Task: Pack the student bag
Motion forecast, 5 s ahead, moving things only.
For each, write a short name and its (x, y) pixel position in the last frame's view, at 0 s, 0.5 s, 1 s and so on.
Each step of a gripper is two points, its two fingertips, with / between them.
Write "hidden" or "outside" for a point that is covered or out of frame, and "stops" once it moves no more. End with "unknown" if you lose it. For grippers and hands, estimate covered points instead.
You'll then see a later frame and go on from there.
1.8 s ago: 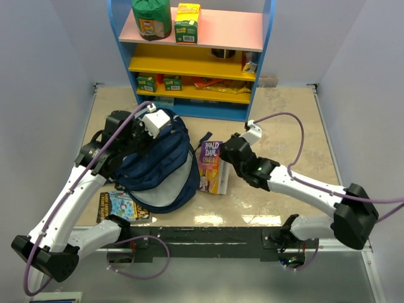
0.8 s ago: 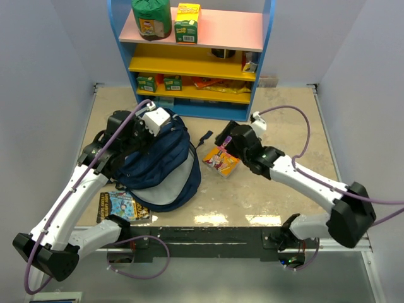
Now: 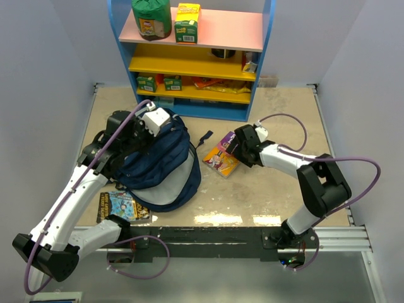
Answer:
robot's right gripper: (229, 151)/(242, 159) (228, 147)/(238, 154) (227, 143)/(238, 150) (233, 150)/(240, 155) (232, 145)/(239, 151) (240, 136)/(249, 145) (243, 138)/(252, 145) (241, 136)/(248, 142) (239, 137)/(246, 143) (241, 132)/(248, 138) (242, 134)/(249, 141)

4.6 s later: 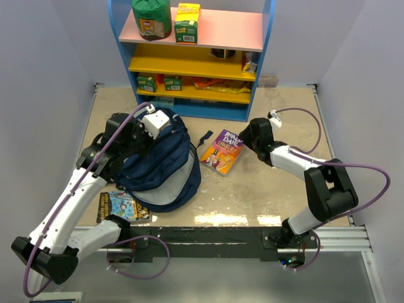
navy blue backpack: (158, 162) (158, 162) (158, 162) (158, 162) (158, 162) (158, 162) (157, 162) (154, 160) (153, 160) (150, 161) (148, 163)
purple and orange Roald Dahl book: (222, 153) (222, 153) (222, 153) (222, 153) (222, 153) (218, 155) (210, 139) (193, 169) (166, 174) (152, 177) (154, 181)
robot's left gripper: (154, 140)/(154, 140) (154, 140)/(154, 140) (154, 140)/(154, 140) (154, 140)/(154, 140) (154, 140)/(154, 140) (154, 139)/(154, 139) (151, 136)/(151, 136) (145, 128)/(145, 128) (144, 130)/(144, 130) (142, 132)/(142, 132) (144, 135)/(144, 135)
robot's right gripper: (241, 133)/(248, 139) (242, 136)/(249, 142) (241, 137)/(247, 143) (240, 137)/(246, 142) (232, 144)/(236, 147) (227, 149)/(227, 149) (214, 128)/(214, 128) (185, 154)/(185, 154) (152, 157)/(152, 157) (149, 159)/(150, 159) (163, 175)/(175, 175)

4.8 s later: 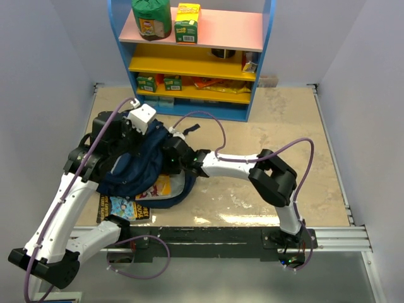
navy blue backpack: (147, 163) (149, 164) (153, 164) (158, 162) (162, 160) (165, 160) (171, 157) stops
purple and orange Roald Dahl book: (153, 180) (155, 183) (155, 180) (155, 170) hidden hidden hidden hidden hidden hidden hidden
robot's left gripper: (143, 137)/(143, 137) (148, 135)/(148, 135) (161, 140)/(161, 140) (165, 137)/(165, 137) (165, 137)/(165, 137) (168, 128)/(168, 128) (172, 123)/(172, 123) (168, 124)/(168, 124) stops
robot's right gripper: (153, 169)/(163, 169) (170, 181)/(182, 181) (158, 186)/(163, 187) (161, 172)/(162, 172) (164, 153)/(168, 156) (168, 170)/(187, 172) (153, 233)/(169, 212) (140, 230)/(151, 208) (134, 225)/(143, 203) (133, 228)/(139, 207) (142, 214)/(150, 195)

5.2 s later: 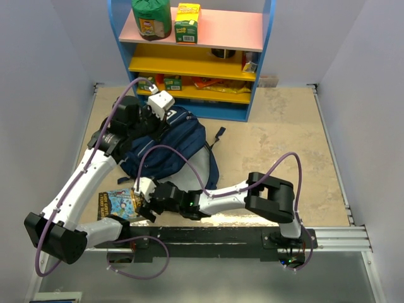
black and blue Treehouse book: (124, 205) (124, 205) (124, 205) (124, 204) (125, 201) (126, 198) stops
robot's left gripper: (169, 125)/(169, 125) (169, 125)/(169, 125) (170, 125)/(170, 125) (169, 124)/(169, 124) (169, 124)/(169, 124) (168, 125)/(168, 125) (170, 121)/(170, 121) (173, 120)/(173, 120) (173, 120)/(173, 120) (173, 120)/(173, 120) (173, 116)/(173, 116)
robot's right gripper: (140, 211)/(148, 192) (134, 223)/(141, 202) (133, 225)/(137, 205) (135, 220)/(141, 204) (136, 212)/(143, 194) (153, 204)/(153, 204) (167, 224)/(172, 216) (150, 211)/(154, 199) (144, 207)/(145, 197) (150, 202)/(150, 202) (165, 209)/(167, 206)

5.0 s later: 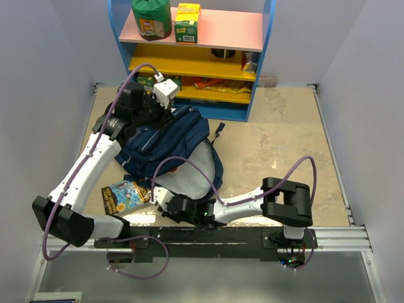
navy blue backpack: (170, 153) (172, 151) (170, 153) (172, 150) (173, 145) (168, 142) (165, 143) (165, 143) (163, 145) (158, 148) (157, 148)
purple and orange Roald Dahl book: (160, 157) (163, 155) (160, 157) (160, 155) hidden hidden hidden hidden (154, 154) (148, 155) (148, 155)
black and blue Treehouse book: (128, 198) (129, 198) (129, 198) (139, 203) (148, 208) (151, 207) (148, 215) (148, 215) (151, 215) (161, 212) (162, 212)
robot's left gripper: (173, 116)/(173, 116) (174, 108)/(174, 108) (173, 112)/(173, 112) (174, 113)/(174, 113) (175, 114)/(175, 114) (162, 107)/(162, 107) (155, 107)/(155, 107) (155, 107)/(155, 107) (152, 108)/(152, 108) (144, 110)/(144, 110) (144, 110)/(144, 110)
robot's right gripper: (165, 209)/(167, 206) (123, 175)/(125, 171) (111, 178)/(114, 173) (129, 185)/(130, 182) (162, 188)/(163, 188) (172, 192)/(179, 185) (151, 205)/(158, 196) (148, 215)/(152, 211) (170, 219)/(171, 219) (181, 209)/(190, 208) (193, 223)/(203, 220)

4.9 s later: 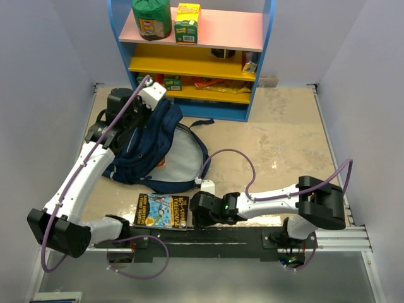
navy blue backpack: (157, 148) (157, 148) (157, 148) (156, 150) (155, 151) (155, 155) (154, 161) stops
black and blue Treehouse book: (162, 212) (161, 212) (161, 212) (158, 211) (181, 207) (217, 200) (230, 197) (230, 197) (230, 197) (225, 194) (216, 184)
robot's left gripper: (144, 110)/(144, 110) (145, 111)/(145, 111) (145, 111)/(145, 111) (144, 114)/(144, 114) (144, 115)/(144, 115) (149, 121)/(149, 121) (152, 136)/(152, 136) stops
robot's right gripper: (193, 222)/(203, 220) (182, 222)/(193, 220) (179, 227)/(190, 224) (180, 222)/(180, 222) (203, 210)/(203, 210) (246, 172)/(246, 172) (240, 141)/(240, 141) (226, 168)/(245, 177) (232, 194)/(252, 204) (225, 190)/(243, 202) (216, 165)/(234, 174)

